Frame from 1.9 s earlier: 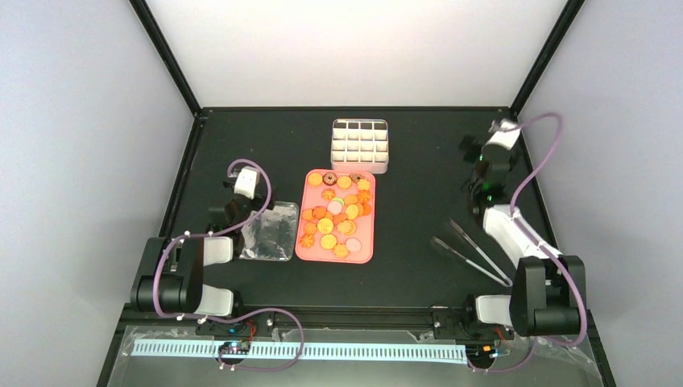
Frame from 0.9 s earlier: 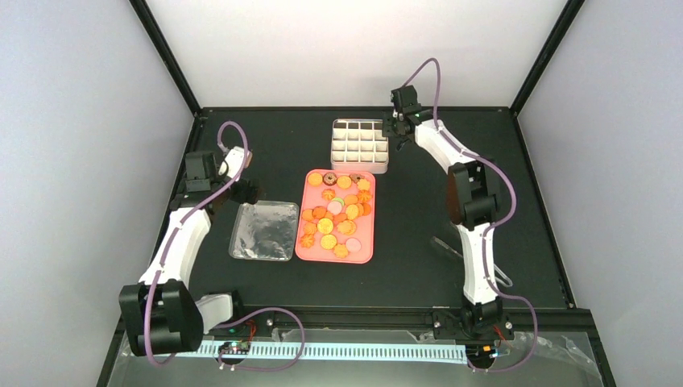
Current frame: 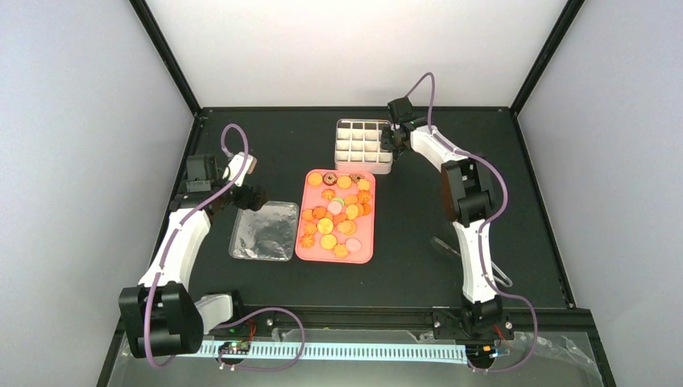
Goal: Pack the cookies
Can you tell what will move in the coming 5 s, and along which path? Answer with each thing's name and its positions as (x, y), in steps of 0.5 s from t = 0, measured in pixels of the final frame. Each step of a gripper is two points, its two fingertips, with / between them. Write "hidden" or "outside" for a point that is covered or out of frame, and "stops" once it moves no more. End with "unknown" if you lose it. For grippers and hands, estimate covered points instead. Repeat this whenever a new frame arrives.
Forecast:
white compartment tin: (364, 145) (389, 167) (409, 174) (408, 182) (417, 212) (398, 214) (383, 213) stops
pink tray of cookies: (336, 216) (334, 236) (334, 240) (334, 241) (334, 241) (323, 240) (313, 240) stops
silver tin lid: (265, 230) (263, 231) (263, 231) (263, 231) (263, 231) (254, 231) (244, 231) stops
metal tongs: (474, 255) (474, 255) (474, 255) (474, 255) (474, 255) (474, 255) (474, 255) (474, 255) (472, 256) (457, 251) (439, 233)
round orange cookie: (324, 226) (322, 243) (321, 248) (321, 248) (321, 248) (311, 250) (302, 252) stops
left gripper: (266, 198)/(258, 208) (267, 198)/(259, 208) (274, 201)/(263, 211) (292, 197)/(282, 206) (292, 196)/(281, 203) (288, 198)/(277, 206) (286, 201)/(275, 210) (286, 202)/(274, 211) (286, 203)/(274, 212) (286, 205)/(274, 213) (289, 205)/(279, 216)
right gripper: (384, 142)/(390, 143) (409, 167)/(414, 168) (427, 175)/(433, 177) (427, 184)/(433, 184) (430, 211)/(435, 210) (412, 213)/(418, 212) (401, 214)/(408, 214) (431, 216)/(441, 219) (445, 219)/(456, 223) (448, 215)/(455, 217) (443, 204)/(450, 206)

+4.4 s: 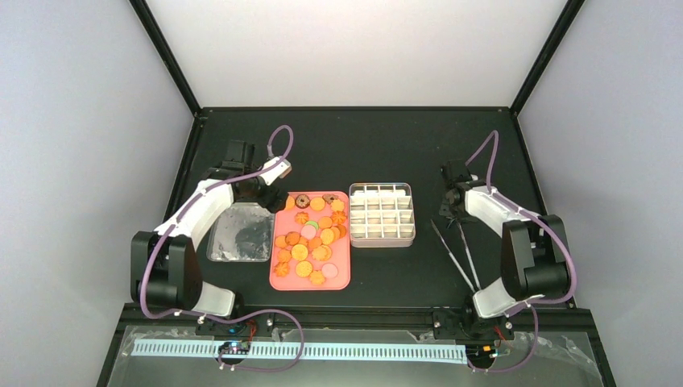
metal tongs: (460, 252) (442, 239) (415, 200) (362, 191) (346, 210) (341, 216) (339, 219) (343, 208) (336, 191) (302, 161) (311, 162)
left gripper: (286, 204)/(274, 213) (288, 208)/(276, 216) (292, 192)/(294, 216) (295, 185)/(290, 210) (315, 193)/(309, 214) (314, 202)/(311, 215) (310, 208)/(309, 215) (305, 209)/(304, 215) (306, 199)/(304, 205) (307, 164)/(305, 172) (318, 155)/(315, 163)
right gripper: (448, 216)/(455, 218) (448, 209)/(454, 211) (417, 177)/(424, 177) (355, 181)/(361, 180) (328, 193)/(334, 191) (321, 199)/(327, 196) (318, 203)/(324, 199) (327, 183)/(333, 179) (332, 175)/(343, 167) (346, 169)/(367, 151) (342, 198)/(359, 179)

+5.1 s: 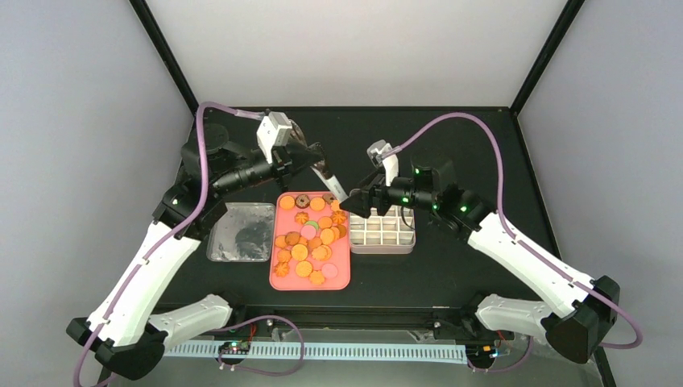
metal tongs: (316, 164) (321, 177) (328, 190) (327, 191) (328, 181) (317, 207) (307, 209) (302, 212) (293, 210) (279, 204) (272, 193)
left gripper: (321, 155)/(318, 163) (327, 162)/(324, 171) (328, 166)/(326, 174) (322, 161)/(321, 174) (300, 145)/(311, 189) (280, 190)/(283, 217) (280, 199)/(281, 220) (280, 208)/(281, 222) (280, 212)/(281, 222) (281, 212)/(283, 220) (283, 204)/(285, 212)
right gripper: (340, 206)/(355, 187) (339, 209)/(350, 189) (338, 216)/(345, 198) (332, 222)/(339, 209) (332, 211)/(338, 204) (331, 229)/(337, 224) (320, 233)/(327, 226) (313, 235)/(321, 228) (309, 232)/(316, 224) (302, 226)/(308, 216) (297, 218)/(308, 194)

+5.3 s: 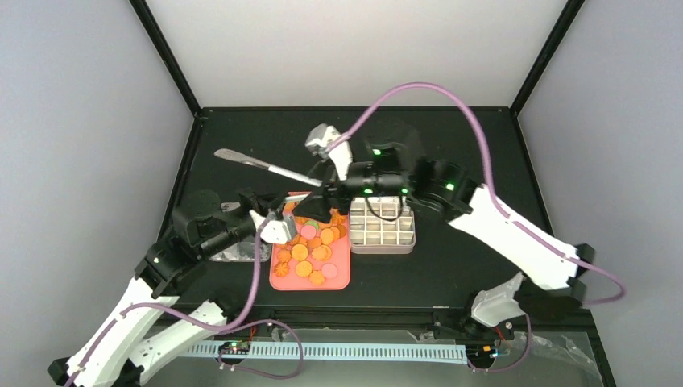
metal tongs: (273, 184) (302, 189) (313, 196) (314, 194) (315, 192) (316, 192) (313, 198) (312, 200) (312, 201) (321, 203) (317, 206)
left gripper: (285, 196)/(286, 203) (315, 203)/(316, 209) (324, 206)/(324, 213) (327, 201)/(328, 208) (329, 200)/(330, 207) (328, 200)/(329, 208) (327, 205)/(327, 212) (326, 206)/(326, 213) (323, 203)/(324, 215) (306, 193)/(311, 224) (269, 215)/(260, 222)
right gripper: (296, 213)/(312, 174) (331, 215)/(348, 173) (321, 212)/(332, 173) (322, 197)/(331, 176) (320, 187)/(327, 178) (319, 184)/(325, 177) (316, 188)/(322, 180) (313, 189)/(320, 180) (311, 188)/(320, 180) (314, 191)/(322, 183) (308, 195)/(317, 189)

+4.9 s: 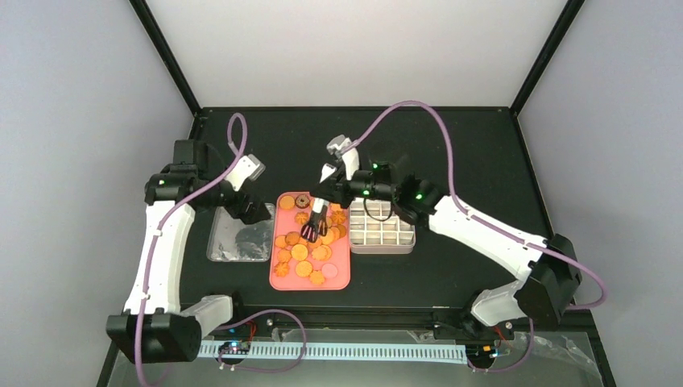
metal tongs: (319, 205) (304, 214) (293, 223) (295, 231) (298, 225) (299, 226) (298, 234) (297, 238) (298, 238) (328, 196) (351, 179)
round orange cookie: (300, 252) (300, 252) (300, 253) (299, 253) (299, 253) (299, 253) (299, 253) (299, 253) (299, 253) (327, 211) (352, 197)
left gripper: (270, 213)/(261, 220) (261, 226)/(251, 234) (254, 235)/(244, 244) (255, 235)/(245, 243) stops
right gripper: (311, 193)/(319, 187) (295, 206)/(304, 202) (283, 219)/(293, 215) (284, 229)/(294, 224) (288, 220)/(298, 215) (289, 221)/(300, 217) (286, 232)/(298, 227) (284, 236)/(296, 230) (286, 237)/(297, 232) (323, 194)/(333, 191) (345, 179)/(355, 177)

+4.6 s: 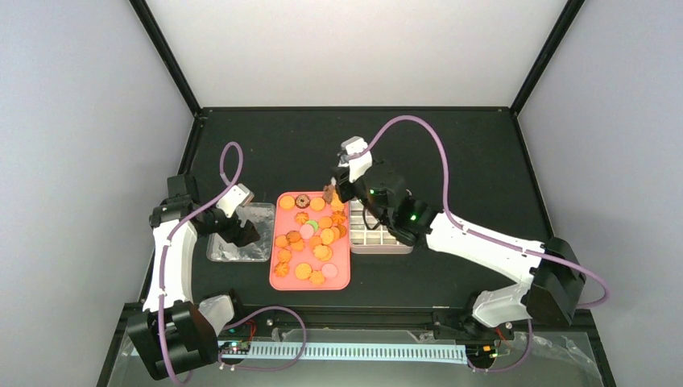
metal tongs: (338, 182) (355, 179) (357, 172) (357, 169) (358, 170) (359, 168) (362, 161) stops
round orange cookie: (336, 197) (357, 198) (360, 191) (359, 187) stops
right gripper: (335, 180)/(345, 177) (348, 179)/(358, 176) (349, 171)/(360, 169) (349, 168)/(360, 166) (350, 169)/(362, 166) (353, 164)/(364, 162) (356, 151)/(367, 152) (357, 144)/(369, 146) stops

